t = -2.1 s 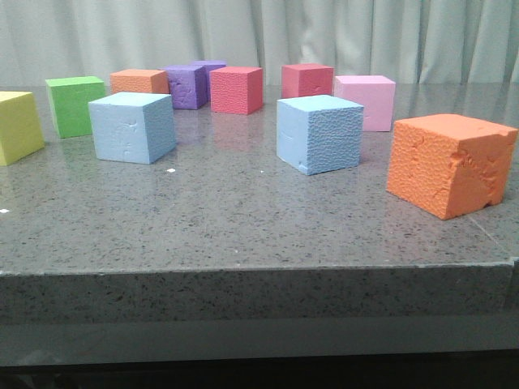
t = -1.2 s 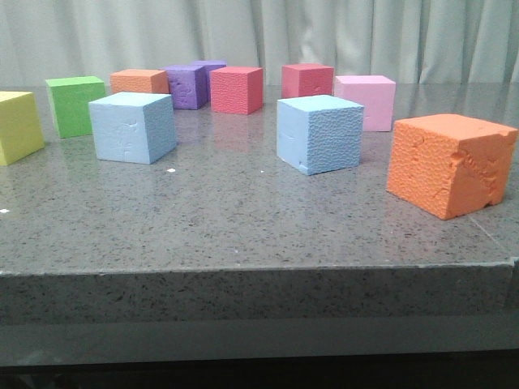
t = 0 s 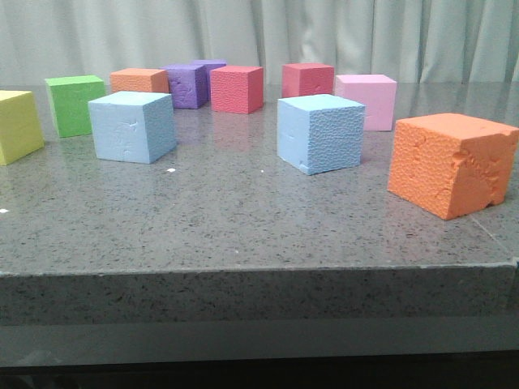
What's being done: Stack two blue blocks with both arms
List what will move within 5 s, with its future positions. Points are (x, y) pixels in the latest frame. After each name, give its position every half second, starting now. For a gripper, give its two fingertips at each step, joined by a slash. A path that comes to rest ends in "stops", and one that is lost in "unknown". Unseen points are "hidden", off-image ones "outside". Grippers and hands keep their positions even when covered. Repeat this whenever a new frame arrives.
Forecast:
textured light blue foam block: (320, 134) (320, 134) (320, 134) (320, 134) (320, 134) (320, 134) (319, 134) (288, 123) (228, 127) (194, 156) (196, 160)
robot's right gripper: outside outside outside outside outside (305, 16)/(366, 31) (270, 86)/(327, 98) (274, 85)/(318, 94) (151, 76)/(208, 87) (144, 115)/(206, 122) (115, 6)/(198, 33)

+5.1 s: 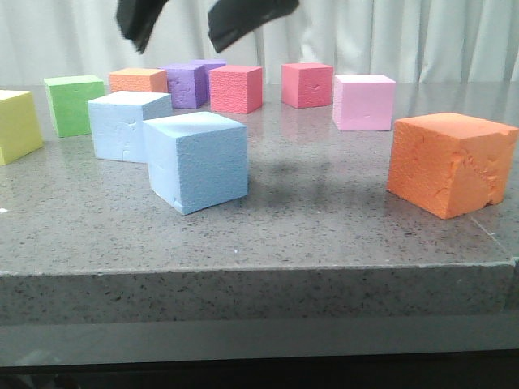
light blue foam block: (132, 127) (132, 127) (132, 127) (132, 127) (132, 127) (132, 127) (132, 127) (121, 68) (155, 37) (178, 46) (172, 78)
robot's left gripper: outside outside outside outside outside (120, 51)/(168, 51) (129, 82)/(169, 84) (113, 28)/(148, 27) outside outside (166, 29)/(206, 21)
robot's right gripper: outside/(192, 14) outside outside outside outside outside outside outside outside outside outside

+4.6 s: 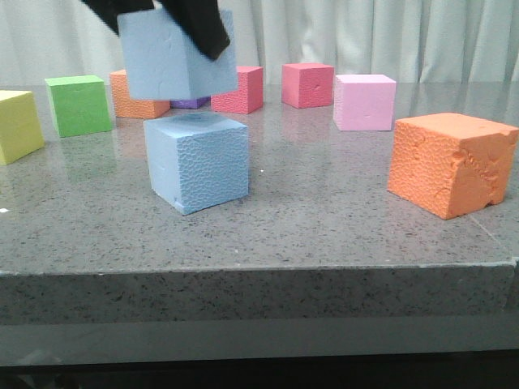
light blue foam block: (178, 54) (171, 82) (171, 87) stops
robot's left gripper: outside (166, 29)/(206, 21) (163, 33)/(218, 20) outside outside outside outside outside outside outside outside

